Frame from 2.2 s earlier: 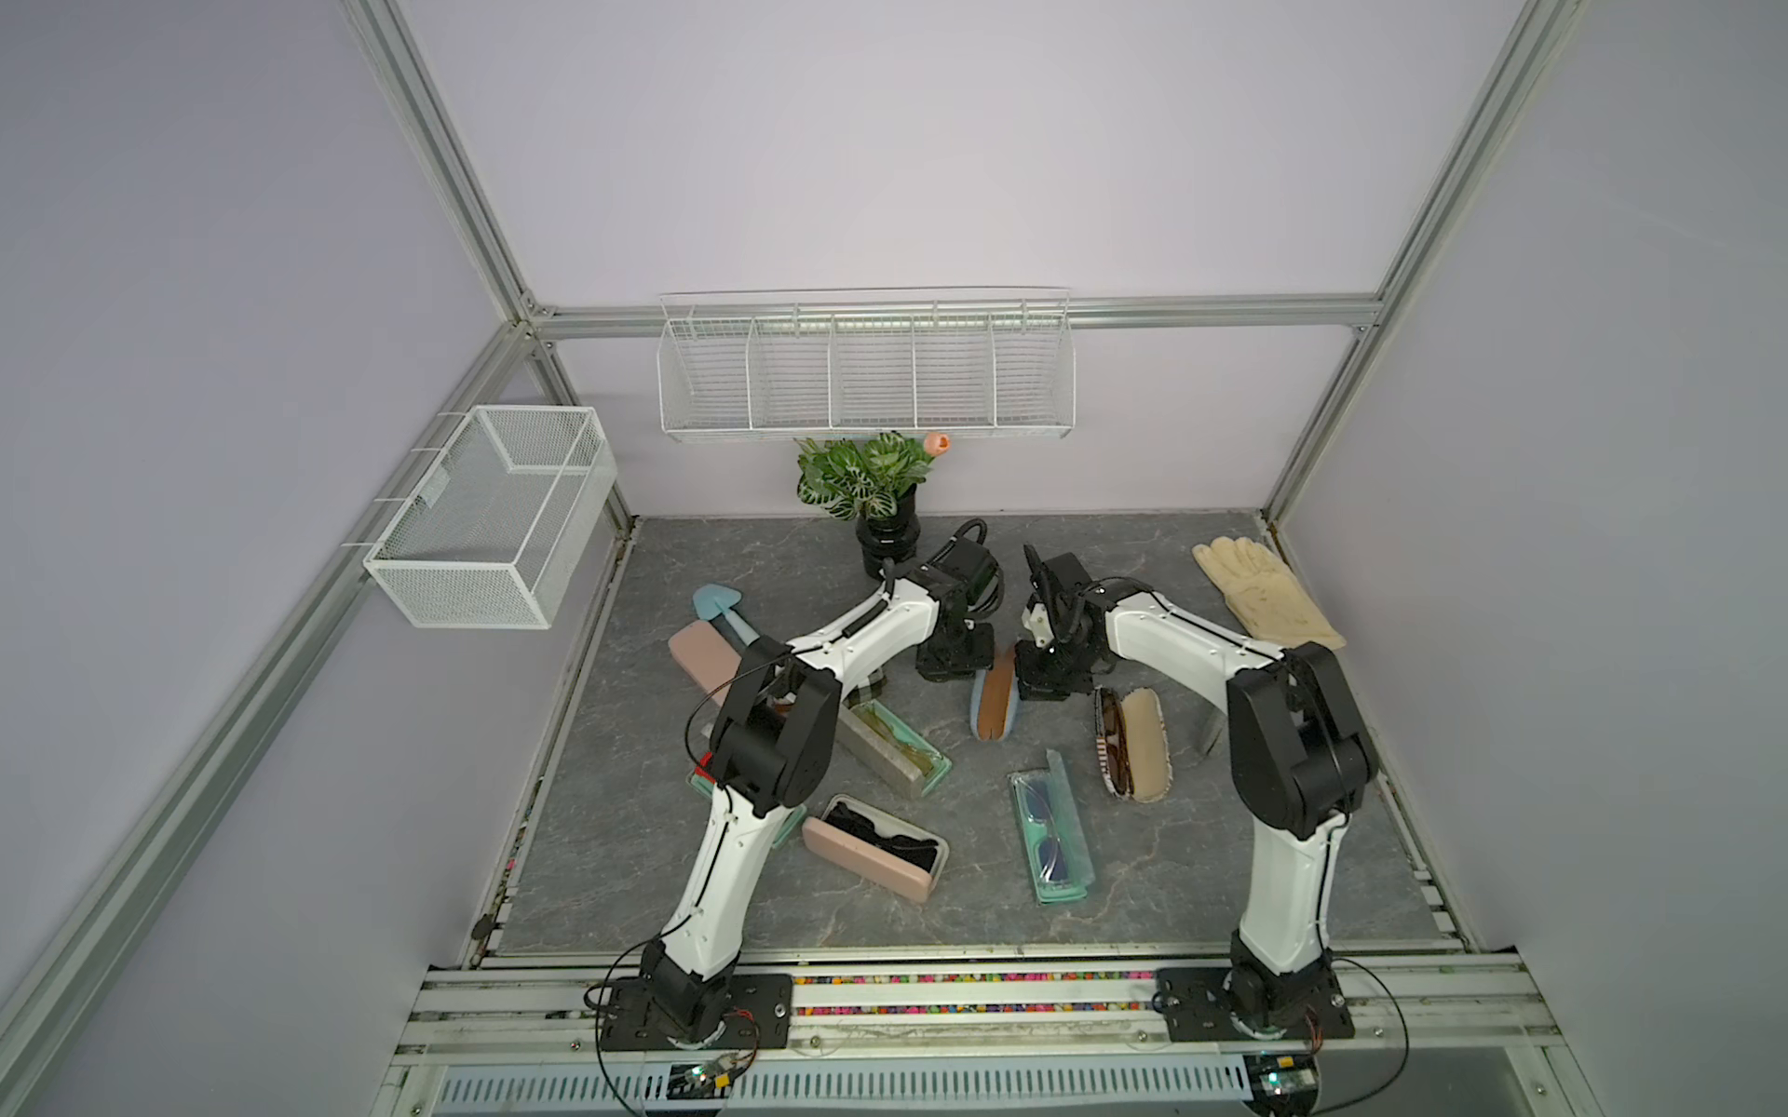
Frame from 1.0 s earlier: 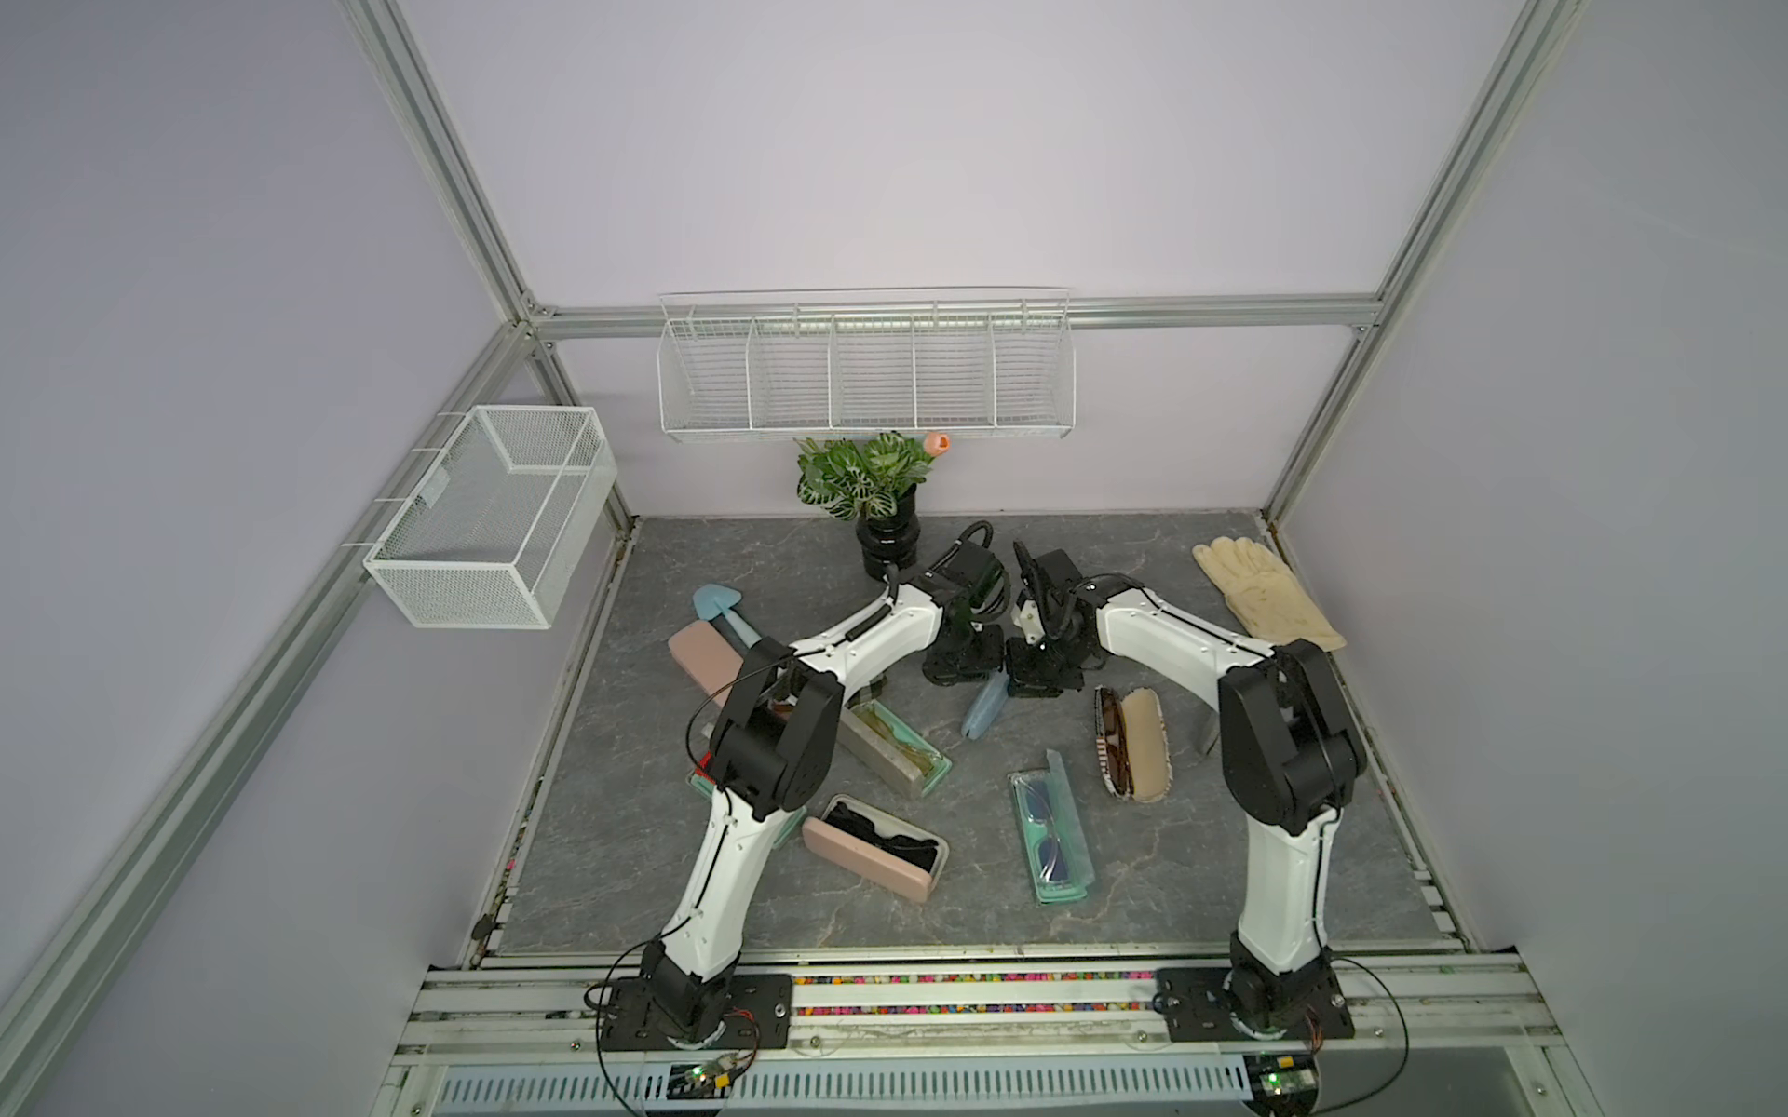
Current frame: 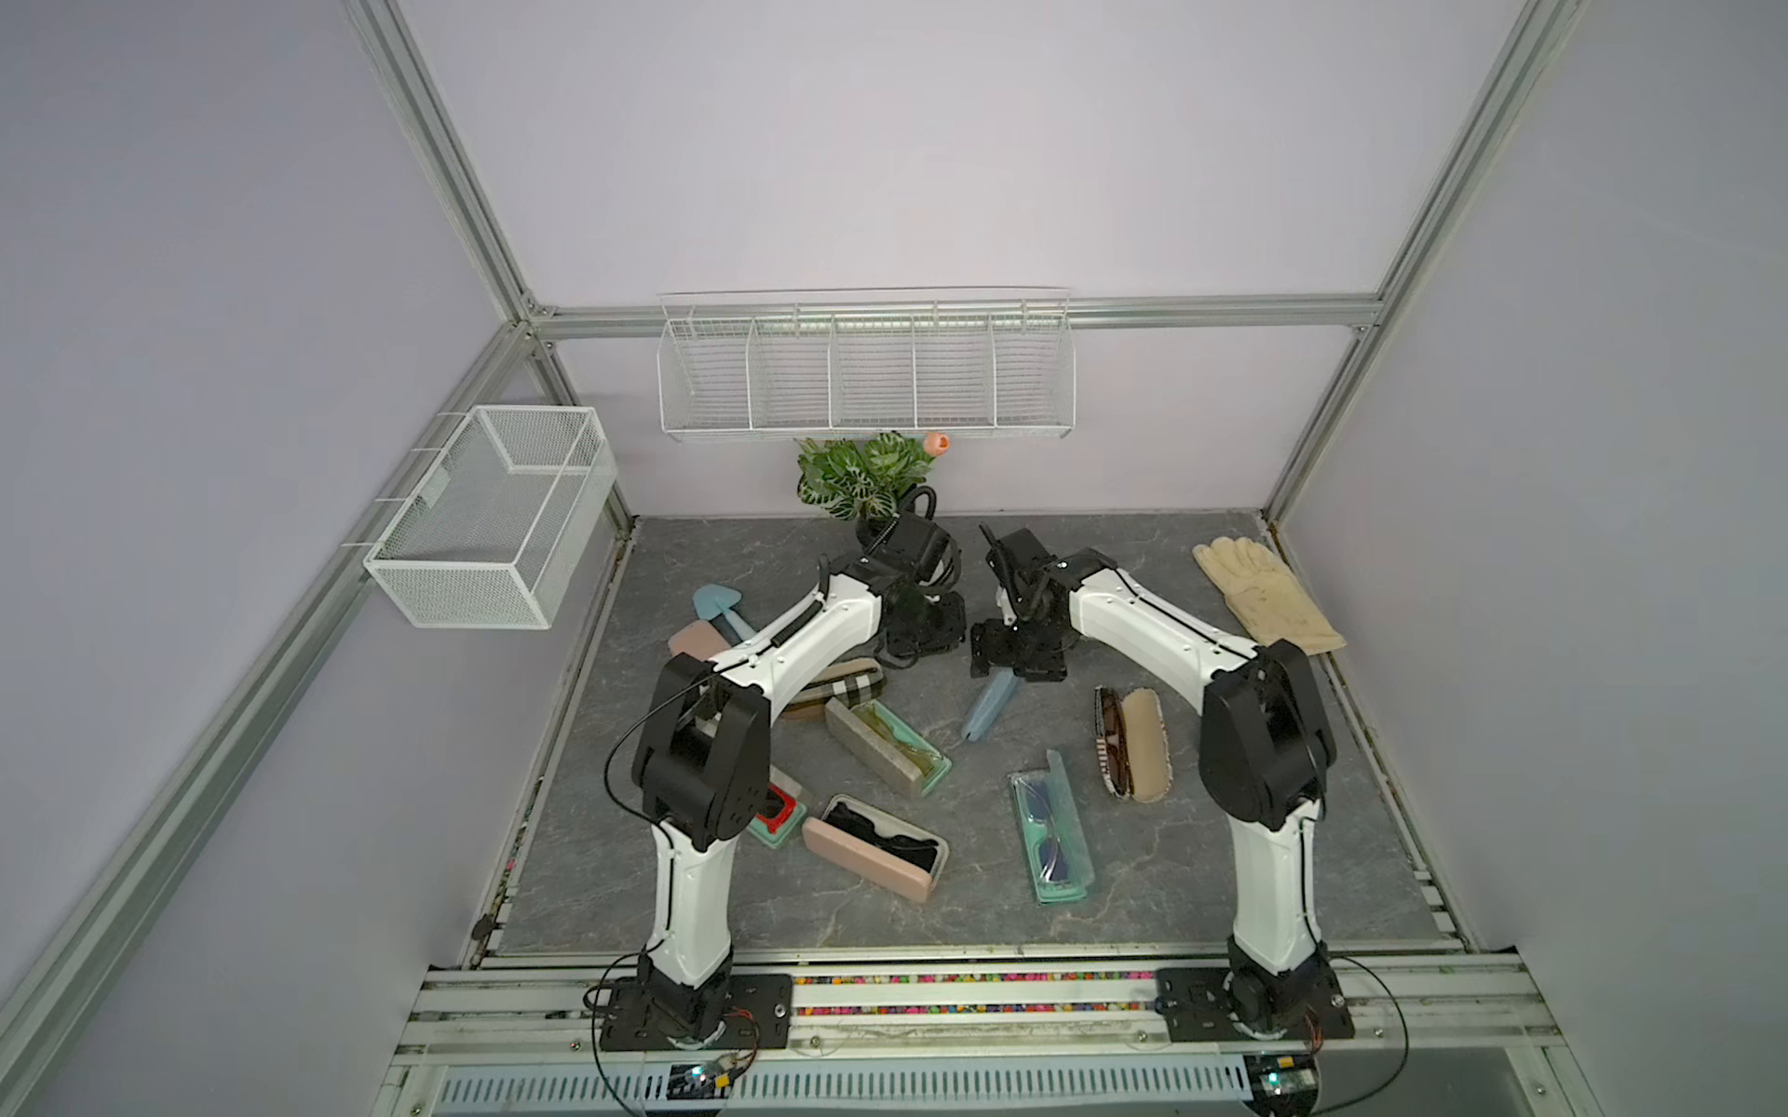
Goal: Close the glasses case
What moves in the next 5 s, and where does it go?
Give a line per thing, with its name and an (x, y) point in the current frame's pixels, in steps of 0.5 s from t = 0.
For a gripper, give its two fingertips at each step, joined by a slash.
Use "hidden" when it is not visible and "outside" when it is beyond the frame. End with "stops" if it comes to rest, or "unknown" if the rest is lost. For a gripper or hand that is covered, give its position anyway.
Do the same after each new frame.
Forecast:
light blue oval glasses case: (989, 698) (989, 698) (1019, 689) (1126, 647) (1268, 728) (1288, 746) stops
robot's right gripper: (973, 673)/(1025, 677) (978, 687)/(1023, 691) (987, 696)/(1008, 698) (1132, 606)/(1157, 612) (1266, 720)/(1292, 735) (1277, 740)/(1299, 756) (1263, 732)/(1301, 759) (1257, 692)/(1304, 722) (1150, 710)/(1189, 722) (1136, 732)/(1171, 742) (1136, 742)/(1157, 748)

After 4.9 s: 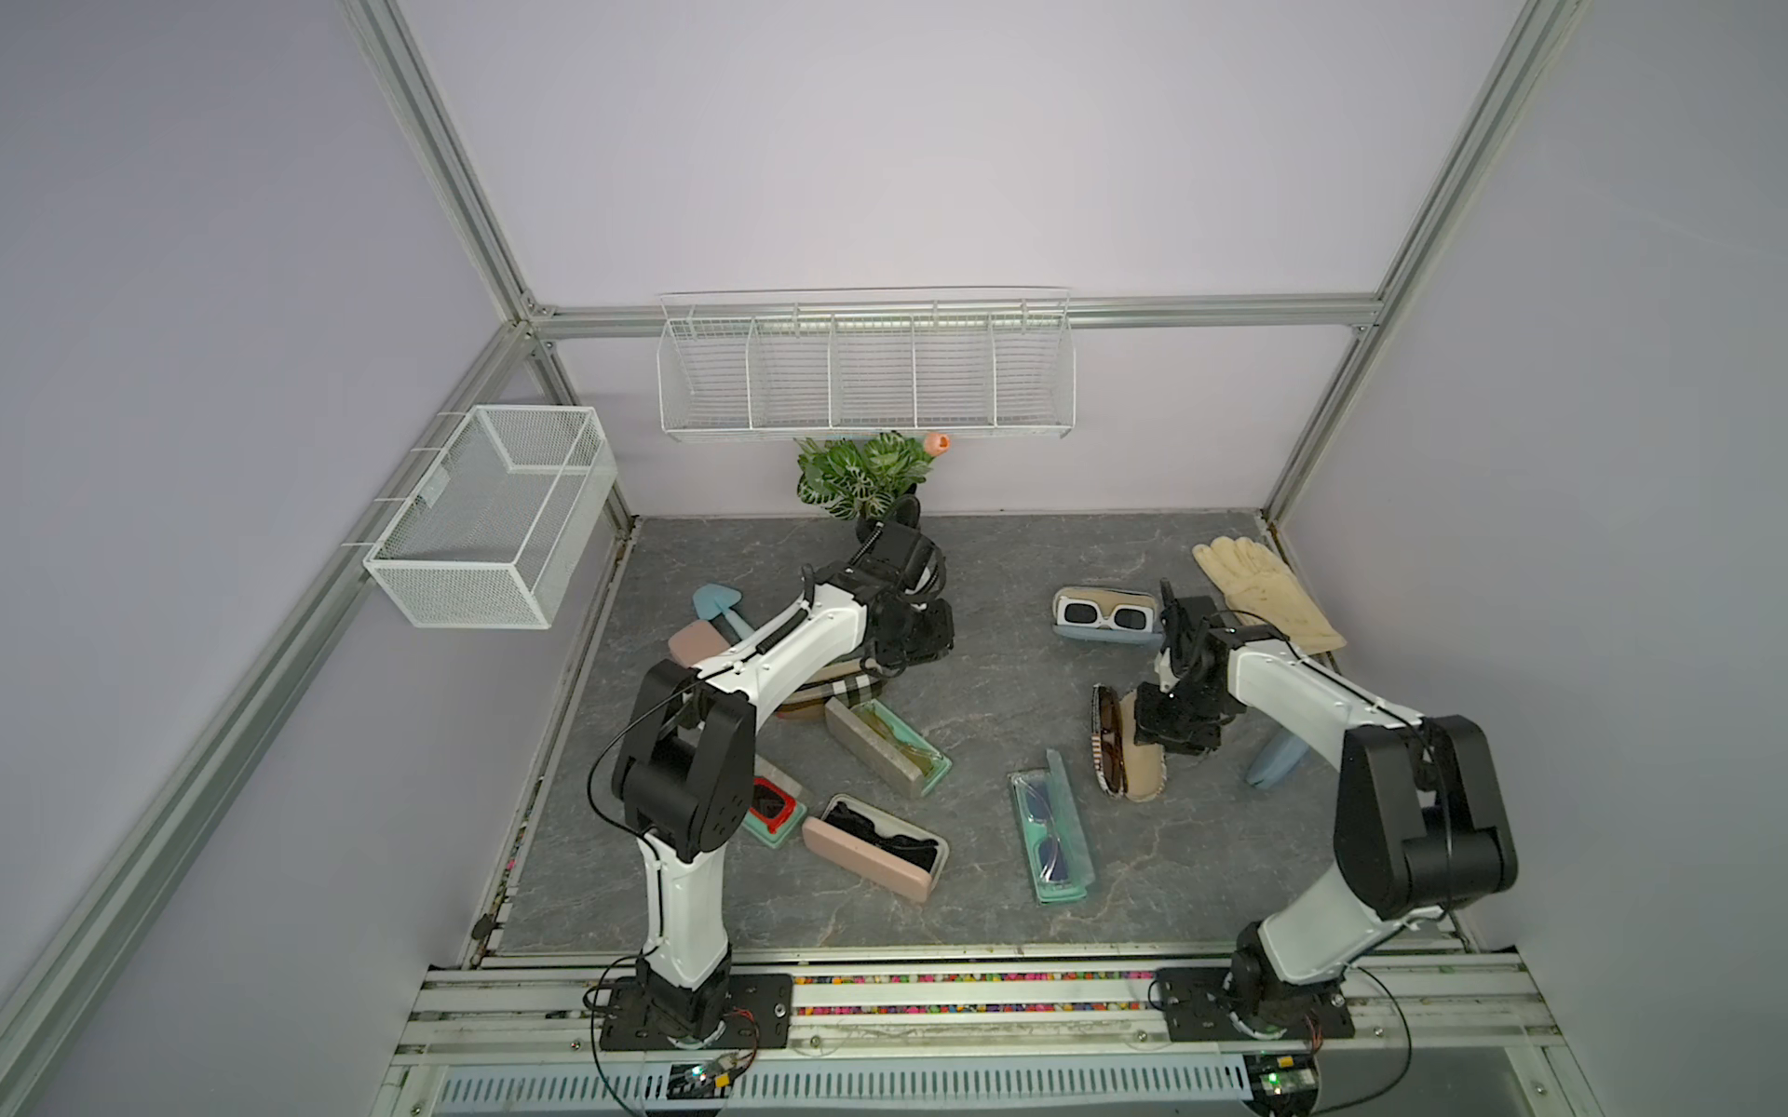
striped glasses case with beige lining: (1129, 743) (1101, 723) (1072, 692) (1057, 687) (1065, 687) (1072, 689) (1073, 690) (1073, 690) (1072, 689) (1058, 684) (1046, 682)
robot's left gripper: (945, 653)/(946, 653) (945, 655)/(946, 655) (946, 655)/(947, 655) (954, 651)/(955, 651) (966, 653)/(967, 653) (982, 656)/(983, 656) (1004, 660)/(1004, 660) (1001, 677)/(1002, 677) (1021, 673)/(1022, 673) stops
robot's right gripper: (1136, 741)/(1160, 748) (1125, 718)/(1134, 721) (1093, 692)/(1101, 694) (1074, 677)/(1087, 680) (1076, 671)/(1101, 675) (1108, 661)/(1115, 662) (1133, 696)/(1138, 697) (1121, 706)/(1126, 707) (1104, 706)/(1110, 708) (1086, 695)/(1094, 696) (1073, 689)/(1081, 690)

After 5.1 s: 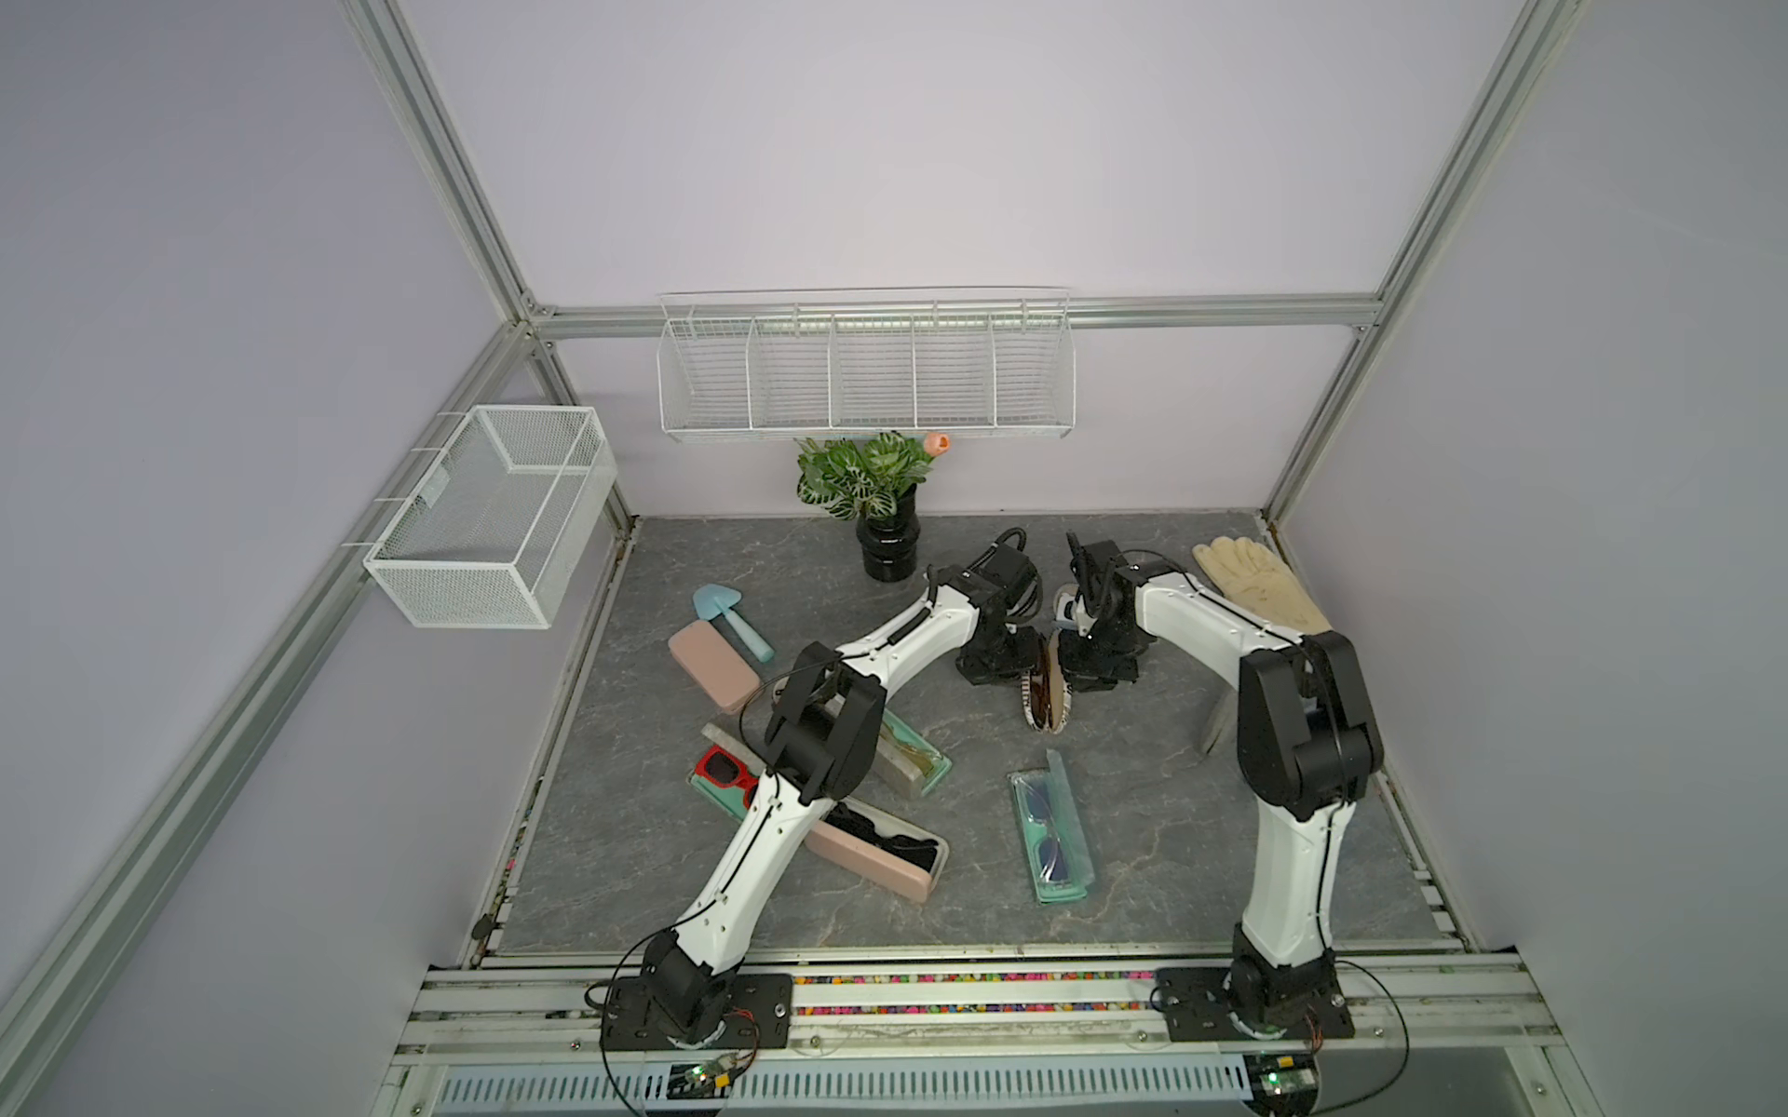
striped glasses case with beige lining: (1045, 681) (1040, 686) (1046, 689) (1048, 690) (1048, 690) (1048, 690) (1057, 674) (1106, 669) (1179, 681) (1179, 692) (1179, 698)
robot's left gripper: (1026, 686)/(1027, 686) (1029, 686)/(1030, 686) (1034, 684)/(1035, 684) (1008, 674)/(1009, 674) (989, 669)/(990, 669) stops
robot's right gripper: (1069, 688)/(1077, 689) (1055, 692)/(1064, 693) (1065, 706)/(1081, 707) (1069, 681)/(1114, 687) (1048, 684)/(1099, 691) (1032, 691)/(1073, 696) (1039, 685)/(1059, 688) (1111, 646)/(1134, 651) (1169, 675)/(1191, 682) (1171, 689)/(1192, 697) (1161, 690)/(1197, 704)

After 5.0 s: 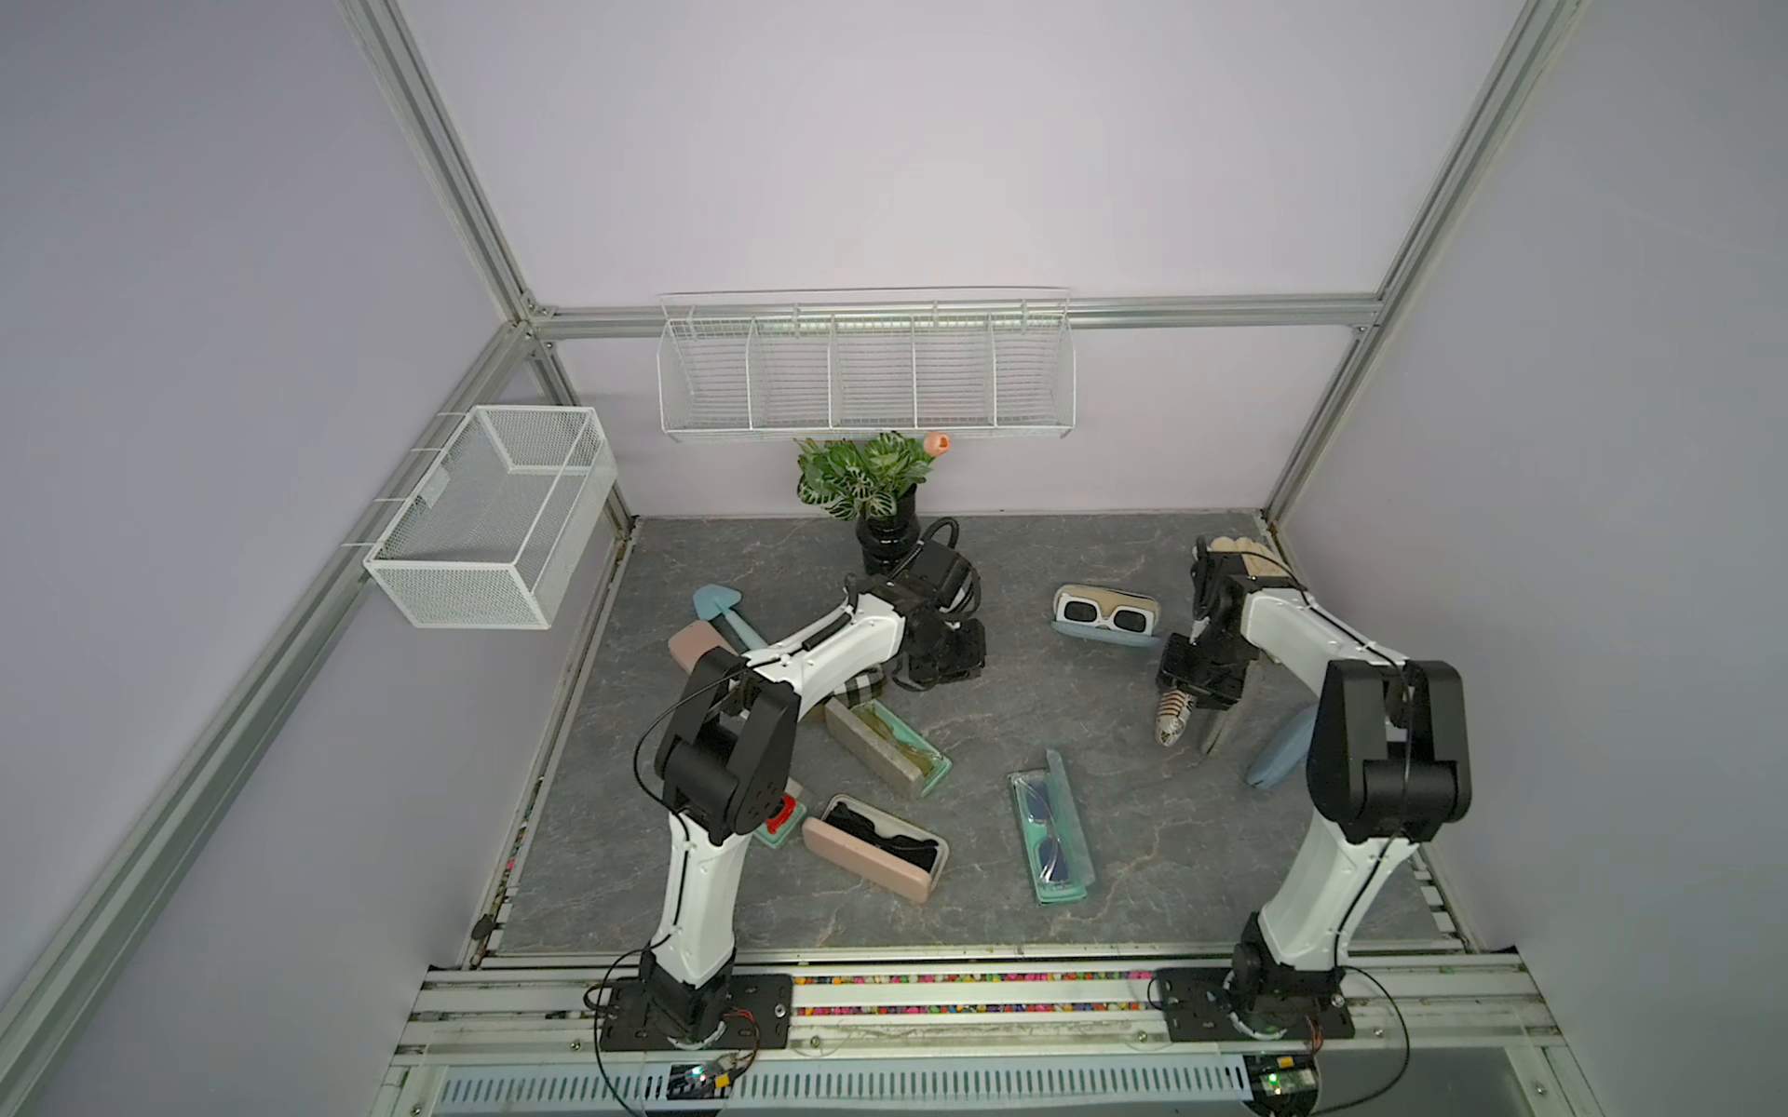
grey-blue glasses case with teal lining: (1050, 829) (1050, 829) (1050, 829) (1050, 829) (1050, 820) (1049, 797) (1046, 773) (1041, 741) (1037, 714) stops
robot's right gripper: (1161, 690)/(1197, 704) (1146, 664)/(1191, 677) (1067, 763)/(1112, 759) (1041, 815)/(1084, 806) (1046, 815)/(1077, 809) (1060, 808)/(1075, 806) (1061, 748)/(1076, 747) (1057, 699)/(1072, 699) (1051, 689)/(1071, 689) (1062, 660)/(1081, 661) (1085, 700)/(1087, 701)

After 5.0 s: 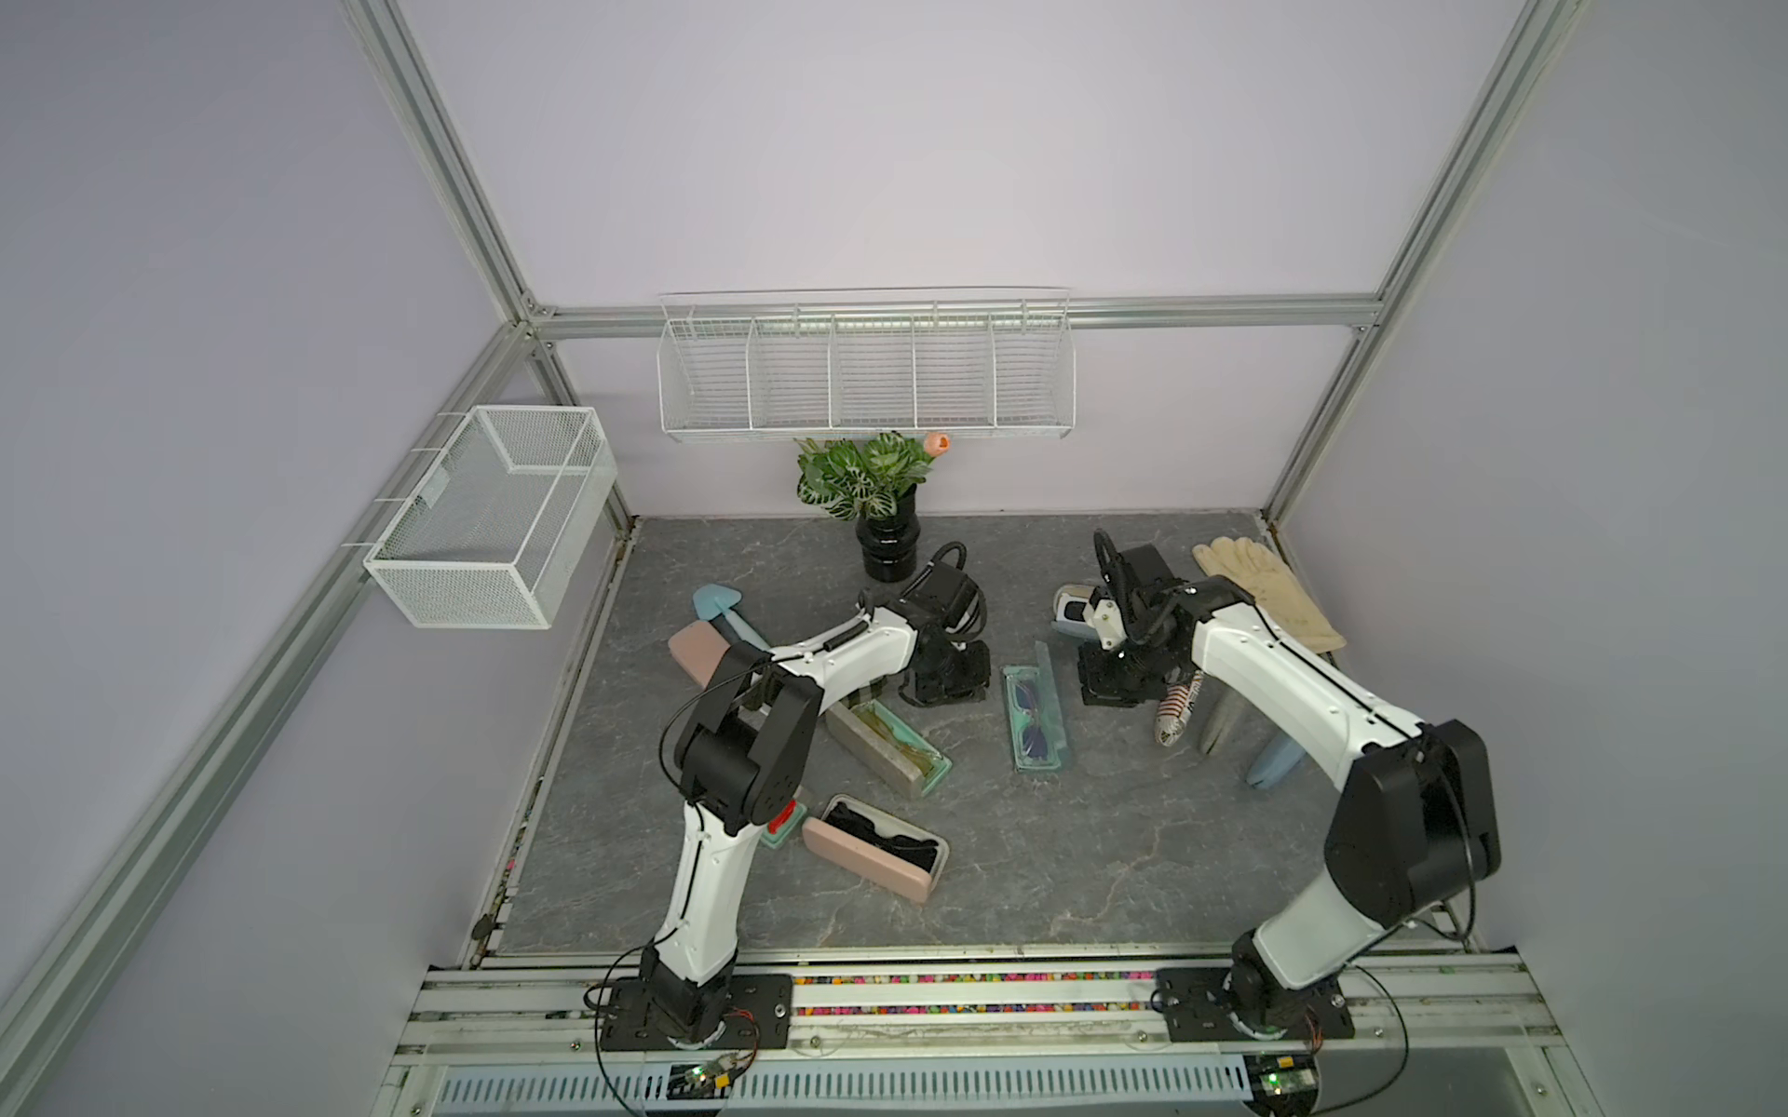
grey-blue glasses case with teal lining: (1037, 712) (1037, 712) (1037, 712) (1031, 715) (1028, 715) (1028, 715) (1028, 715) (1028, 715) (1043, 719) (1093, 723) (1139, 725)
robot's left gripper: (983, 698)/(984, 698) (991, 713)/(992, 712) (997, 713)/(997, 712) (1000, 717)/(1001, 717) (1001, 717)/(1002, 717) (1003, 718)/(1004, 718) (981, 674)/(991, 672) (932, 669)/(973, 657) stops
robot's right gripper: (1085, 700)/(1087, 701) (1066, 705)/(1070, 706) (1061, 708)/(1065, 709) (1050, 717)/(1055, 717) (1034, 715)/(1039, 716) (1026, 714)/(1041, 716) (1013, 718)/(1074, 720) (1001, 721)/(1065, 722) (1008, 727)/(1056, 727) (1075, 731)/(1120, 737) (1116, 732)/(1171, 739)

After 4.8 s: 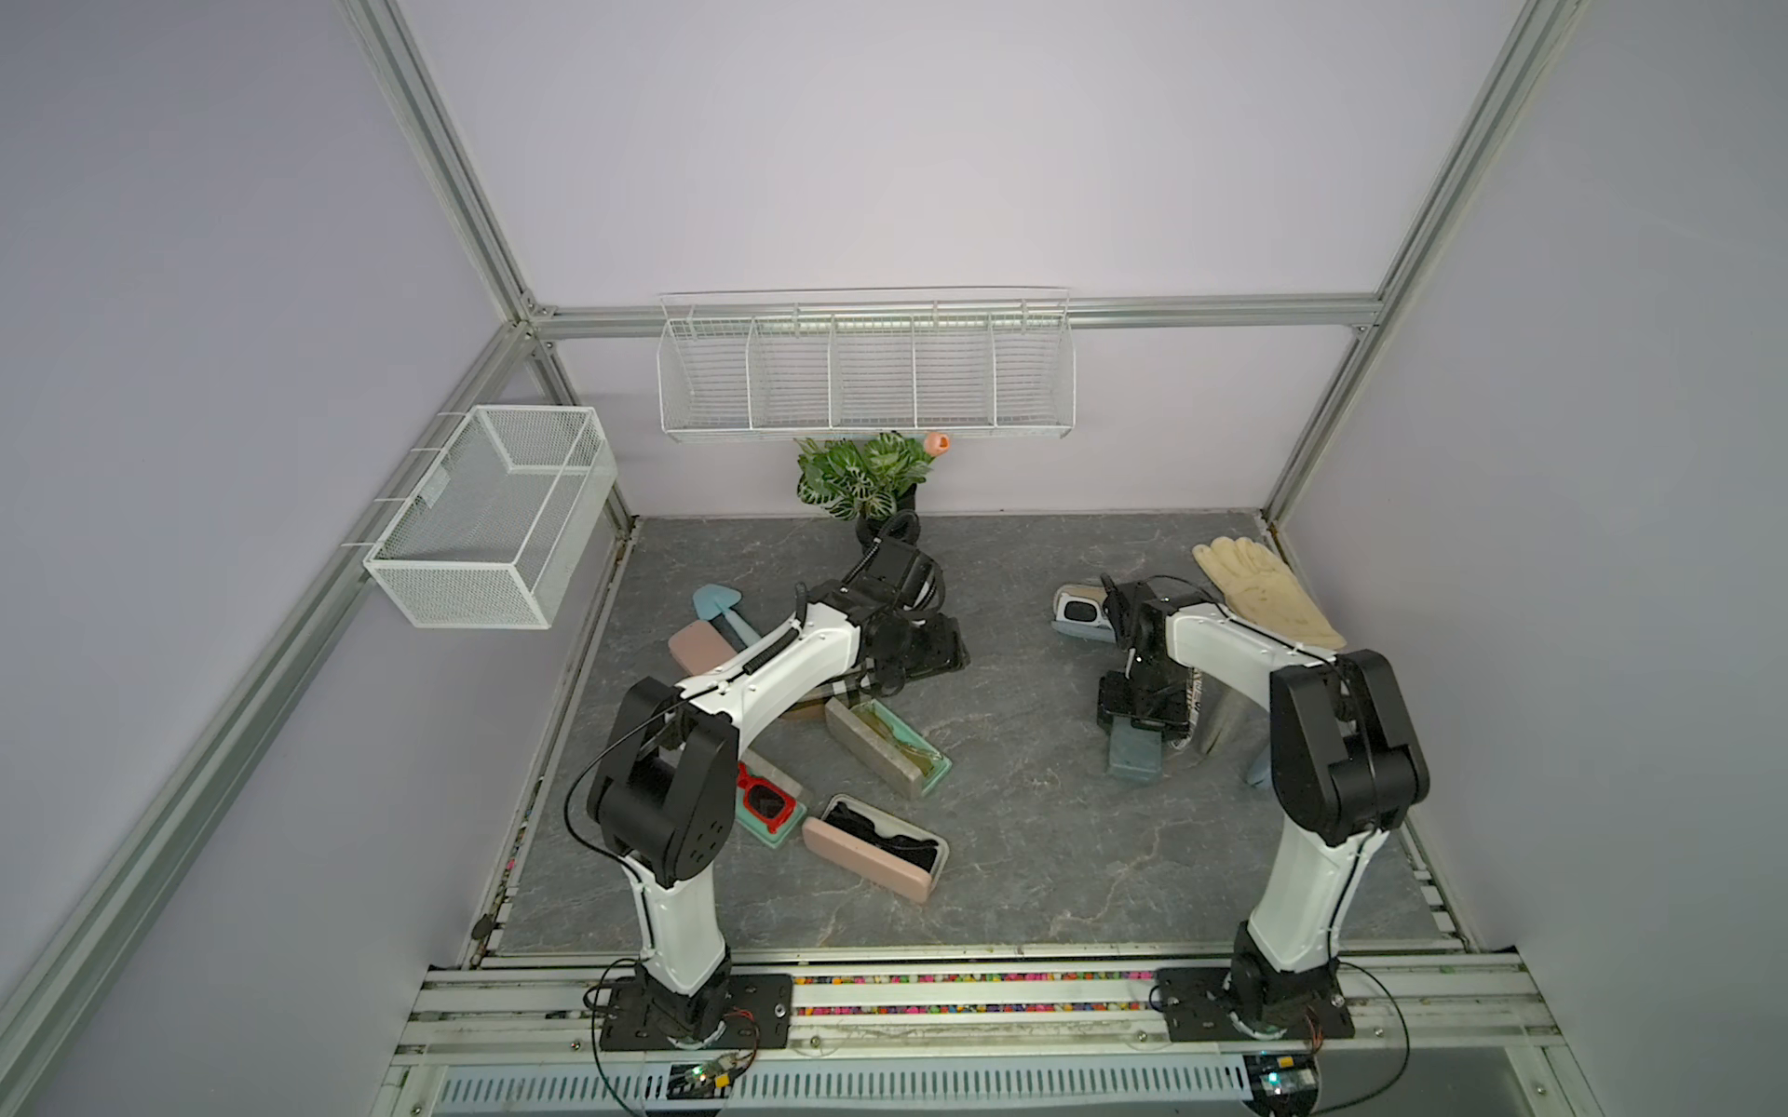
blue case with white sunglasses: (1104, 614) (1104, 614) (1104, 614) (1104, 614) (1107, 616) (1111, 621) (1096, 622) (1067, 638) (1067, 684) (1064, 709) (1064, 709)
robot's left gripper: (926, 673)/(968, 661) (928, 678)/(970, 666) (930, 678)/(971, 666) (928, 687)/(969, 675) (921, 685)/(960, 672) (923, 686)/(961, 674) (923, 687)/(961, 675) (923, 690)/(961, 678) (913, 701)/(951, 688) stops
robot's right gripper: (1109, 731)/(1158, 739) (1118, 726)/(1178, 733) (1098, 662)/(1156, 654) (1094, 652)/(1143, 625) (1091, 654)/(1127, 626) (1098, 638)/(1110, 629) (1080, 638)/(1085, 633) (1045, 651)/(1049, 647) (1044, 704)/(1050, 700) (1033, 722)/(1046, 714) (1022, 716)/(1050, 700)

